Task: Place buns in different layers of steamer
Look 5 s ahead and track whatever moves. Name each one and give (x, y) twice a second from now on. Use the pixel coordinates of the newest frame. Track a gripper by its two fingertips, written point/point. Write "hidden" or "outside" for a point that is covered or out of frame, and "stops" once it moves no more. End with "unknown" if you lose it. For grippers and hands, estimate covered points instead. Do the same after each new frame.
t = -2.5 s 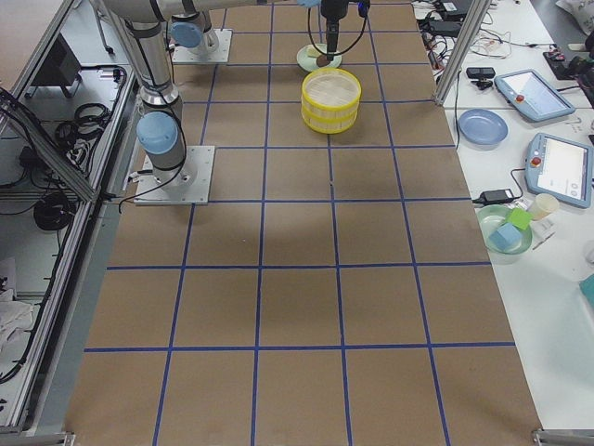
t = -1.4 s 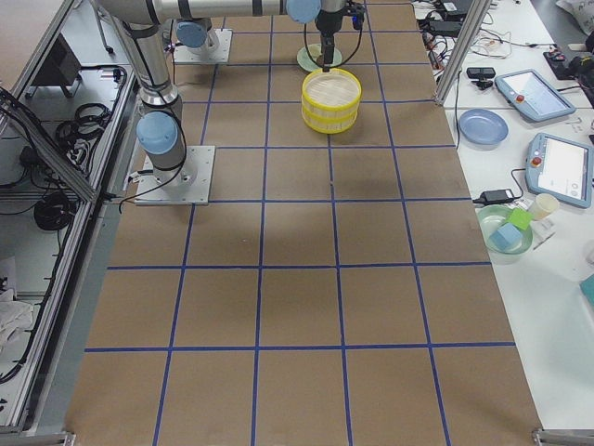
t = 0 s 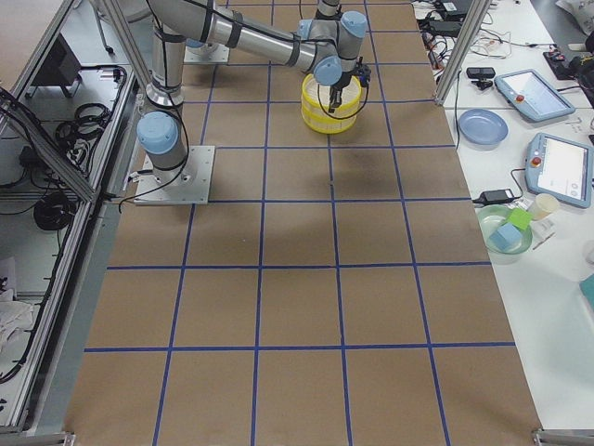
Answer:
yellow steamer layer: (331, 94) (327, 95) (323, 96) (319, 102) (318, 113) (316, 124) (319, 113) (322, 100) (325, 87) stops
right gripper: (331, 112)/(332, 107) (327, 114)/(328, 109) (323, 115)/(324, 112) (320, 122)/(321, 119) (318, 135)/(319, 133) (317, 149)/(318, 146) (320, 135)/(321, 132) (324, 119)/(325, 117) (328, 105)/(329, 102) (329, 107)/(330, 104) (331, 110)/(332, 105)
left gripper: (320, 56)/(320, 49) (322, 62)/(322, 56) (323, 69)/(323, 62) (324, 78)/(324, 71) (324, 89)/(324, 83) (325, 100)/(325, 94) (324, 87)/(324, 80) (324, 72)/(324, 64) (323, 58)/(323, 50) (323, 60)/(323, 53) (322, 62)/(322, 56)

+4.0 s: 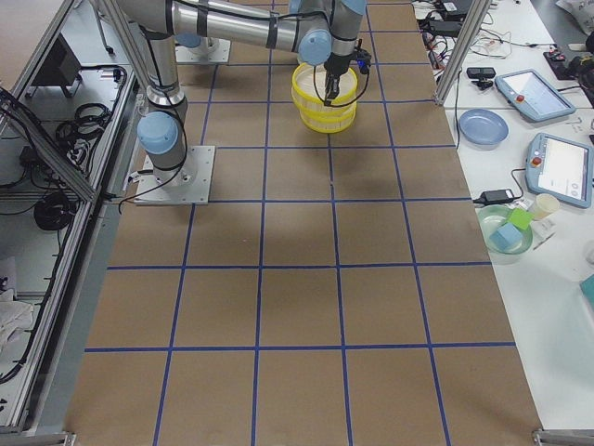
brown bun: hidden hidden hidden hidden hidden (322, 54) (323, 61) (323, 73) (324, 81) stops
right gripper: (328, 105)/(329, 102) (329, 107)/(330, 104) (331, 109)/(331, 105) (333, 106)/(334, 101) (337, 95)/(338, 91) (333, 75)/(334, 70) (330, 69)/(331, 64) (329, 73)/(329, 69) (329, 77)/(330, 72) (332, 78)/(332, 73) (334, 79)/(334, 74)
left gripper: (323, 58)/(323, 50) (323, 60)/(323, 53) (322, 62)/(322, 55) (322, 60)/(322, 54) (322, 54)/(322, 48) (323, 54)/(323, 48) (323, 62)/(323, 57) (324, 74)/(324, 69) (324, 81)/(324, 75) (325, 80)/(325, 73) (325, 69)/(325, 62)

